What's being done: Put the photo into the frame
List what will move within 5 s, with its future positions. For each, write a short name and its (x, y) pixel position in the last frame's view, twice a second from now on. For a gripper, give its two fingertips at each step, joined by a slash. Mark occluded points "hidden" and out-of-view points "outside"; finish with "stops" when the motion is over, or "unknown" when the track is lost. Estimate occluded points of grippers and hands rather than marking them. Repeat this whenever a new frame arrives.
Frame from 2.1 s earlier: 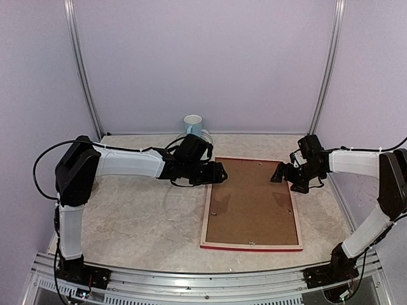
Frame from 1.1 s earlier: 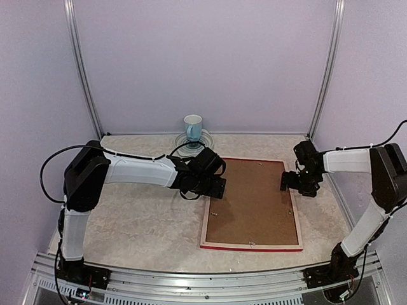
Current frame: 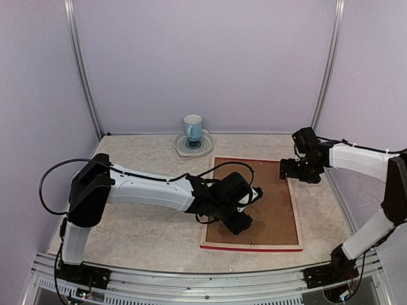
robot's left gripper: (237, 214)/(249, 228) (244, 230)/(251, 247) (245, 232)/(251, 248) (245, 234)/(251, 250) (247, 232)/(254, 248) (246, 229)/(255, 245) (245, 222)/(255, 236) (244, 226)/(253, 240) (245, 228)/(253, 243) stops

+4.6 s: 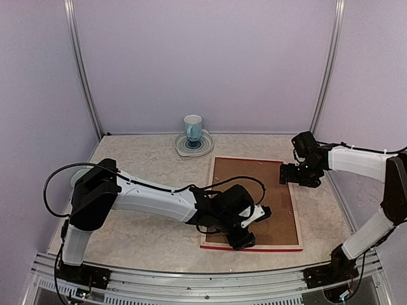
robot's left gripper: (246, 231)/(253, 246) (246, 229)/(254, 244) (245, 225)/(254, 239) (243, 226)/(251, 240) (239, 221)/(248, 235) (213, 184)/(232, 195) (198, 184)/(220, 192) (195, 200)/(216, 207) (196, 203)/(216, 211) stops
robot's right gripper: (280, 180)/(303, 183) (280, 181)/(303, 183) (280, 181)/(303, 183) (280, 181)/(302, 183) (279, 181)/(302, 184) (277, 184)/(299, 187) (277, 185)/(299, 187) (276, 184)/(299, 187) (276, 185)/(298, 187) (275, 178)/(287, 179) (258, 191)/(260, 192)

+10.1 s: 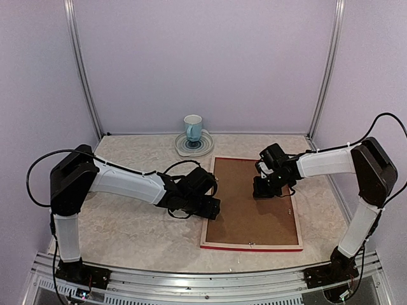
robot's left gripper: (201, 207)/(219, 212) (199, 208)/(216, 212) (200, 208)/(216, 212) (201, 207)/(214, 211) (200, 205)/(213, 209) (200, 202)/(213, 207) (200, 205)/(213, 210) (202, 206)/(213, 211) (205, 208)/(210, 210) (203, 206)/(212, 209) (203, 206)/(214, 209)

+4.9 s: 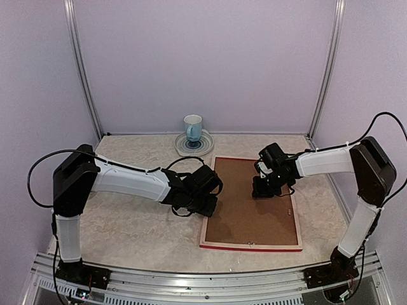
robot's left gripper: (203, 205)/(214, 208) (204, 208)/(213, 211) (205, 208)/(211, 210) (204, 207)/(211, 209) (198, 187)/(210, 190) (200, 180)/(215, 183) (204, 176)/(220, 179) (203, 180)/(218, 184) (204, 176)/(217, 179) stops

